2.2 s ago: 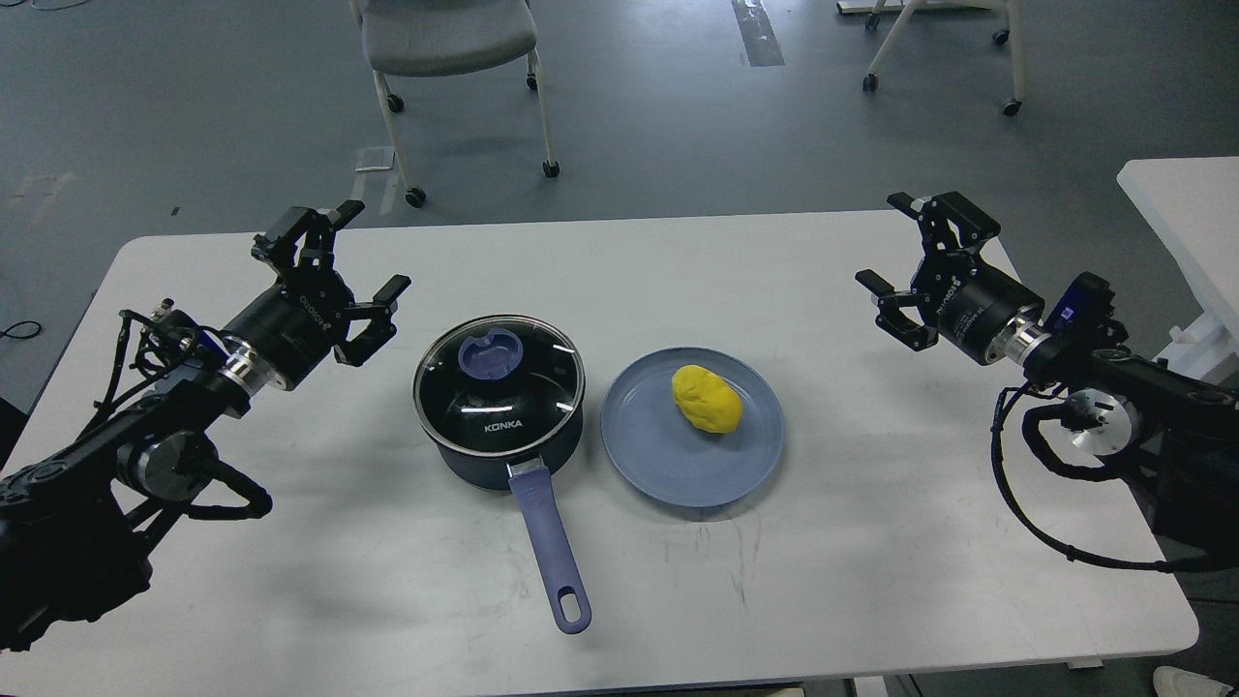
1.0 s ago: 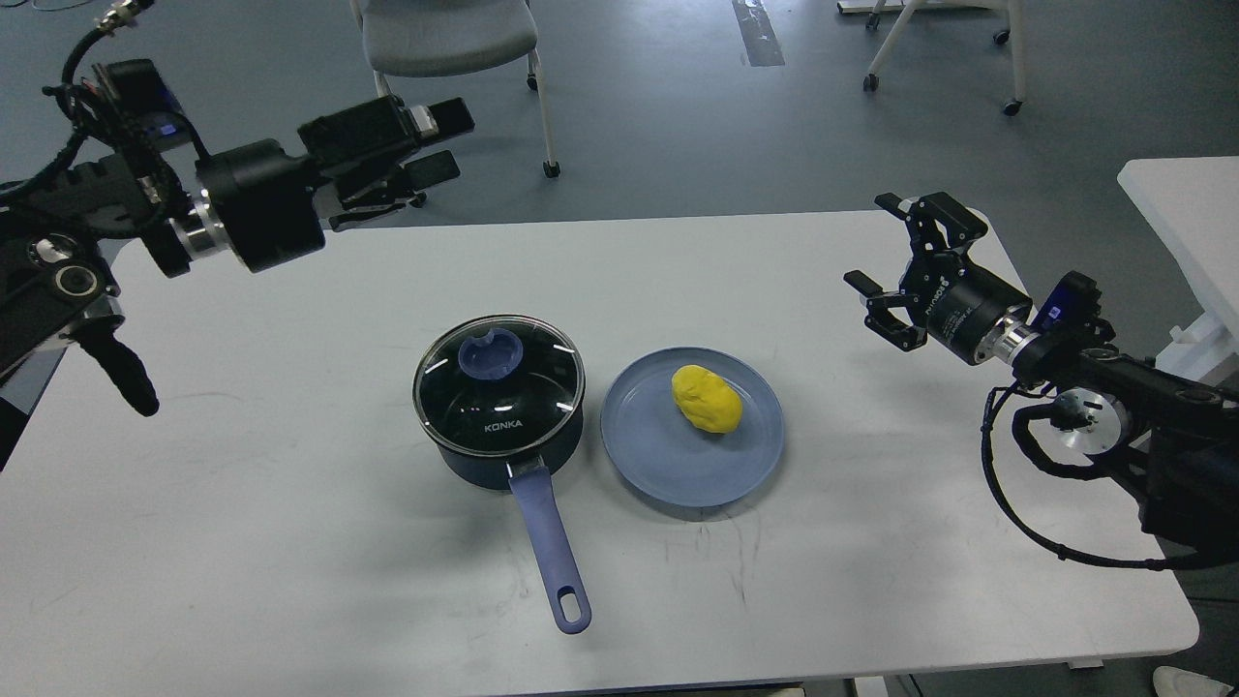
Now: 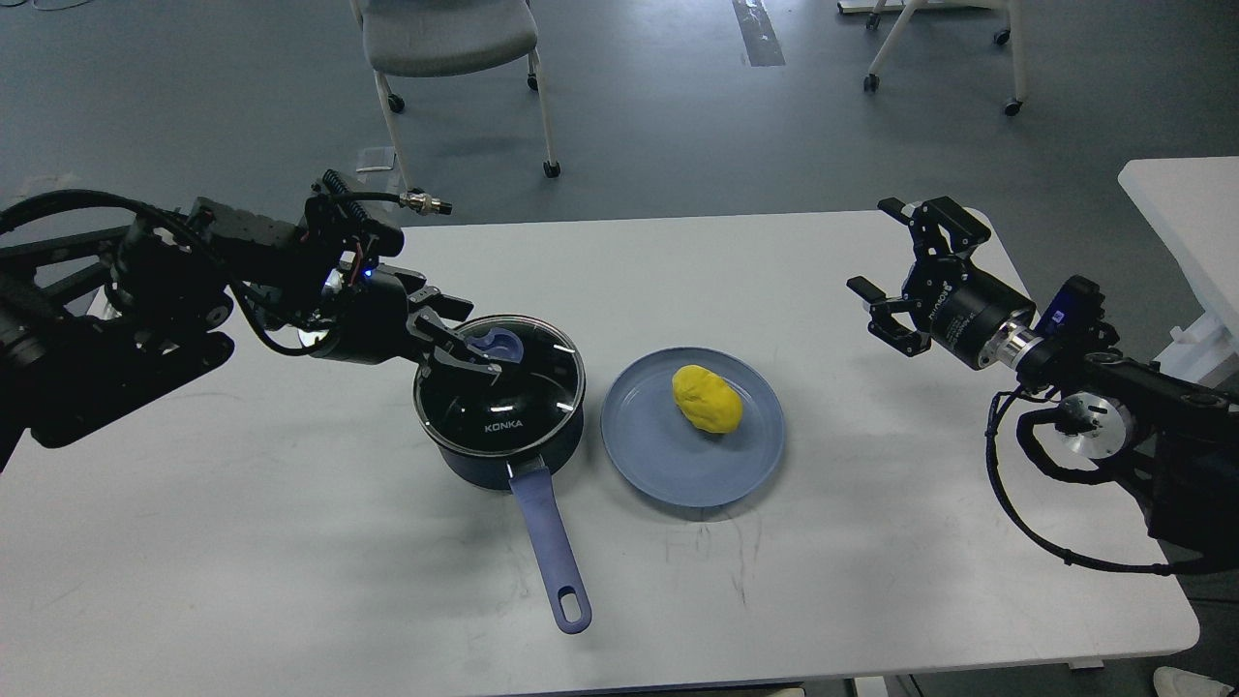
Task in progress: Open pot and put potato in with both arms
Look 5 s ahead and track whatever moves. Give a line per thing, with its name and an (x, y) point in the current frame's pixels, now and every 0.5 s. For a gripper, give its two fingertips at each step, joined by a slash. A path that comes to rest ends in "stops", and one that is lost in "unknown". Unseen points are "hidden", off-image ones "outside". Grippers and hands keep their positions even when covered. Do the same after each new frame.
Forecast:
glass lid with blue knob: (498, 381) (498, 381) (498, 381) (481, 369) (376, 362) (241, 397) (231, 431) (245, 445) stops
robot's left gripper: (513, 368)/(471, 315) (512, 380)/(470, 331) (511, 379)/(474, 337) (508, 367)/(491, 348) (382, 330)/(362, 311) (239, 397)/(214, 382) (237, 425)/(210, 414) (261, 437)/(201, 417) (278, 297)/(224, 313) (292, 75)/(330, 160) (326, 164)/(372, 238)
robot's right gripper: (889, 203)/(856, 275) (890, 203)/(857, 275) (891, 206)/(858, 278) (891, 206)/(859, 278) (891, 206)/(859, 278) (891, 207)/(859, 279) (891, 210)/(859, 283) (891, 211)/(860, 284) (899, 204)/(867, 277) (894, 211)/(863, 284) (832, 212)/(848, 273)

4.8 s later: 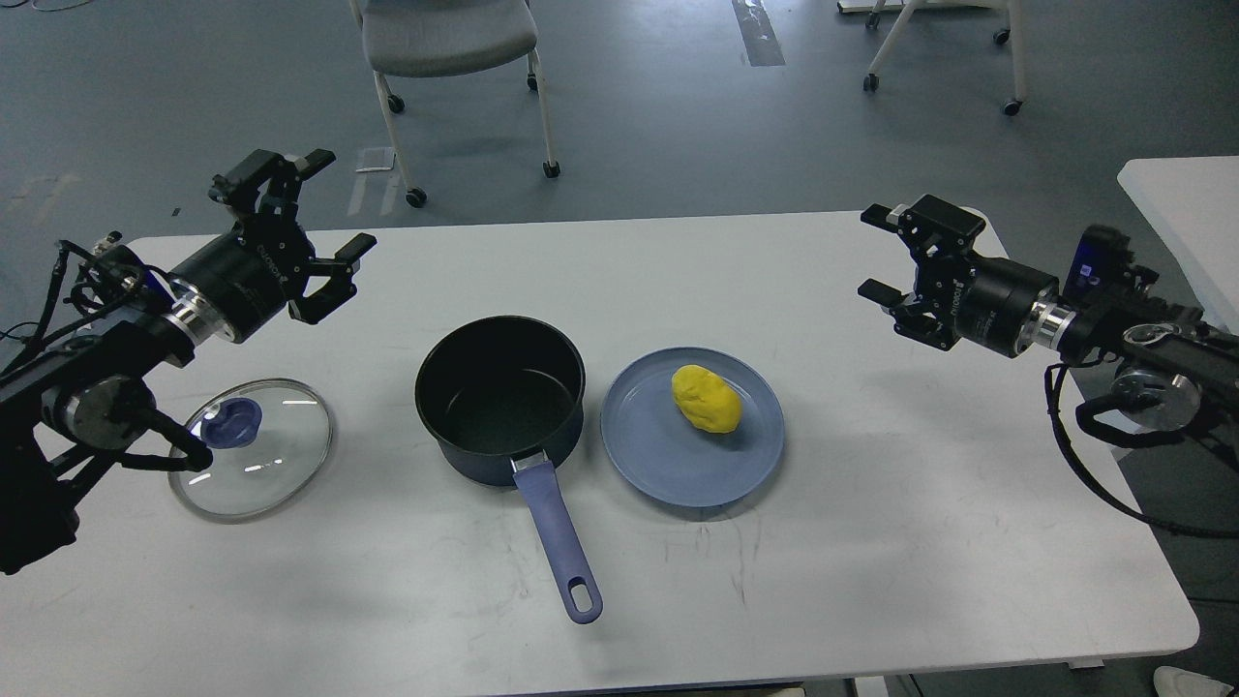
yellow potato: (707, 399) (707, 399) (707, 399) (706, 399) (704, 400) (702, 401) (654, 372) (533, 317) (534, 335) (478, 399) (524, 407)
robot's right gripper: (870, 211)/(865, 281) (736, 293)/(791, 303) (702, 397)/(755, 367) (682, 408)/(733, 370) (676, 416)/(726, 377) (683, 407)/(705, 388) (652, 346)/(674, 331) (518, 295)/(544, 296) (516, 317)/(549, 326) (519, 318)/(571, 333) (532, 176)/(580, 211)

